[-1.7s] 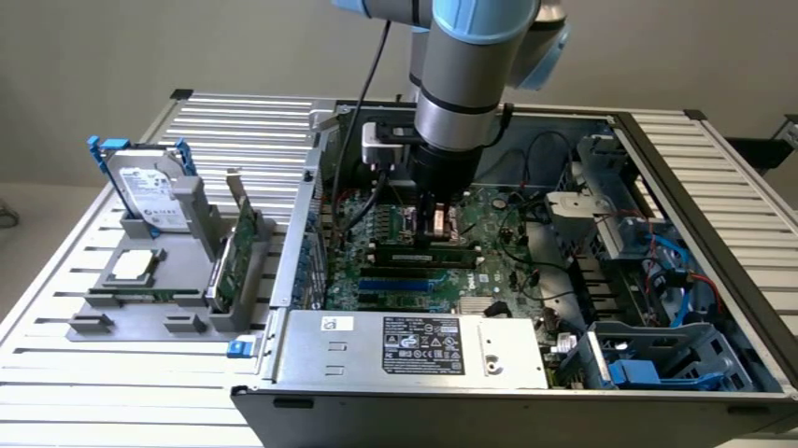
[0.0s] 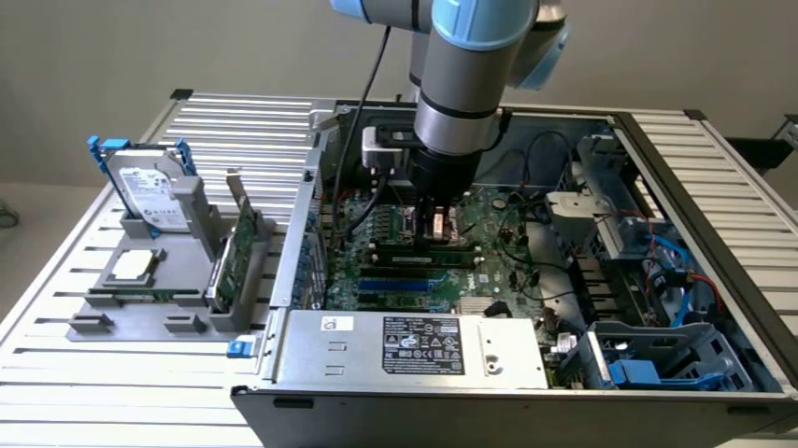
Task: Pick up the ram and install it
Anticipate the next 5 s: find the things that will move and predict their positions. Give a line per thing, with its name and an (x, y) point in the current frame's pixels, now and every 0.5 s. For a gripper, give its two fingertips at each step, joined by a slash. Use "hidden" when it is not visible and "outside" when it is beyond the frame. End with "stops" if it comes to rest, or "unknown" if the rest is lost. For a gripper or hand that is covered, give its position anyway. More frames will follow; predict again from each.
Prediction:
gripper: (420, 248)/(420, 249) (420, 245)/(420, 246) (421, 237)/(421, 237) (425, 236)/(425, 236) stops

